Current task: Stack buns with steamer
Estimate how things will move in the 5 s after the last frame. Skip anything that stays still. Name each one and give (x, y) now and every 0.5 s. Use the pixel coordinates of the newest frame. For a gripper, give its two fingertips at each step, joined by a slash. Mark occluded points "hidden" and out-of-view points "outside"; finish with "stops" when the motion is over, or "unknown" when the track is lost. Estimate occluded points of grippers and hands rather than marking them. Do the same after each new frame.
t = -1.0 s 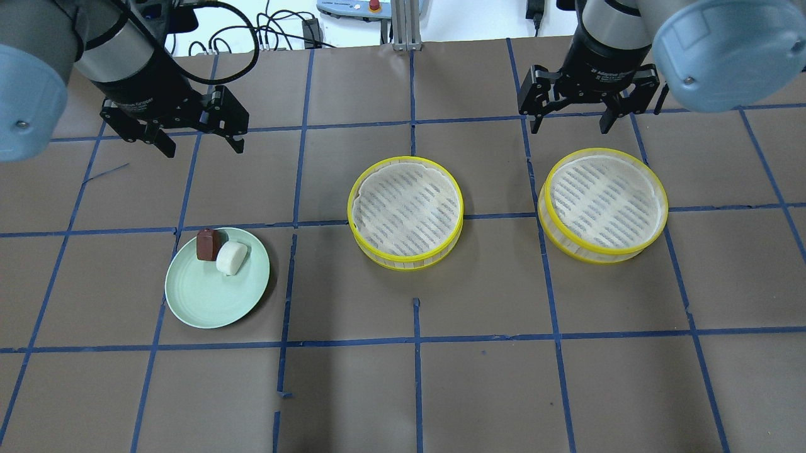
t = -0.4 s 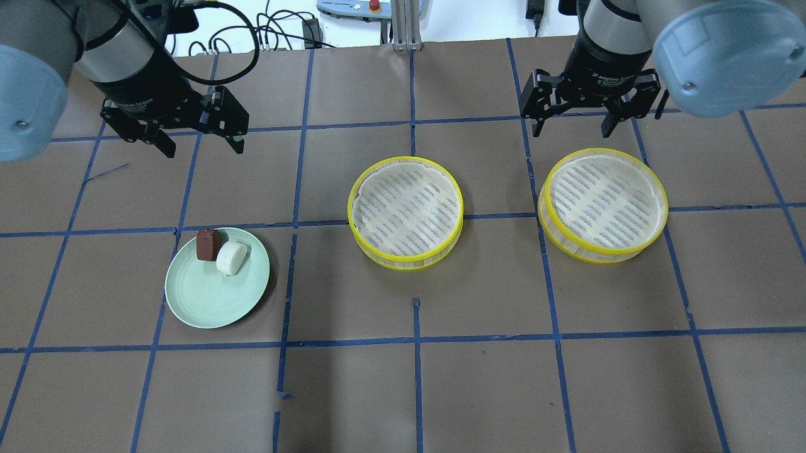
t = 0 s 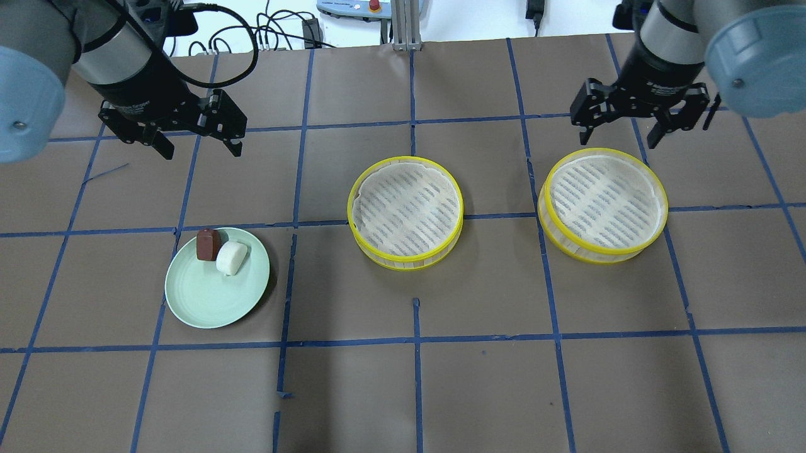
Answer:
white bun: (232, 258) (232, 258) (232, 258) (230, 259) (233, 249) (237, 236) (257, 212) (339, 201) (378, 218) hidden hidden
yellow-rimmed steamer basket: (603, 205) (603, 205) (603, 205) (603, 205) (615, 189) (630, 168) (650, 146) (643, 147) (577, 149) (520, 162) (463, 176)
robot's left gripper: (175, 154)/(237, 151) (179, 205)/(232, 206) (201, 263)/(247, 264) (211, 268)/(251, 269) (213, 255)/(251, 257) (229, 248)/(239, 249) (252, 206)/(255, 206) (343, 188)/(346, 188) (372, 193)/(391, 189) (321, 183)/(368, 179) (199, 205)/(241, 214)
robot's right gripper: (587, 141)/(649, 144) (651, 169)/(700, 170) (644, 192)/(682, 191) (649, 197)/(669, 196) (657, 197)/(661, 197) (672, 179)/(676, 179) (721, 138)/(726, 138) (728, 137)/(734, 137) (645, 132)/(650, 131) (599, 138)/(603, 137) (517, 152)/(521, 151)

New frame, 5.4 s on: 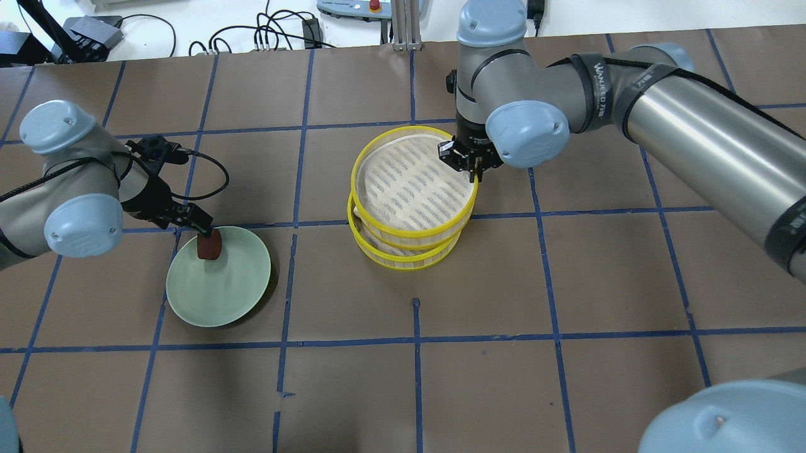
brown bun: (209, 244) (215, 233) (220, 223) (252, 205) (348, 169) (399, 158) (415, 160) stops
robot's left gripper: (169, 225)/(208, 233) (181, 226)/(220, 229) (200, 232)/(220, 233) (242, 191)/(248, 191) (345, 150)/(351, 148) (393, 150)/(416, 139) (336, 131)/(383, 116) (232, 145)/(284, 133) (157, 164)/(221, 156) (152, 167)/(218, 161) (155, 175)/(220, 168)
robot's right gripper: (474, 177)/(478, 177) (464, 188)/(468, 188) (464, 194)/(469, 193) (452, 175)/(491, 172) (518, 140)/(580, 142) (549, 138)/(615, 141) stops

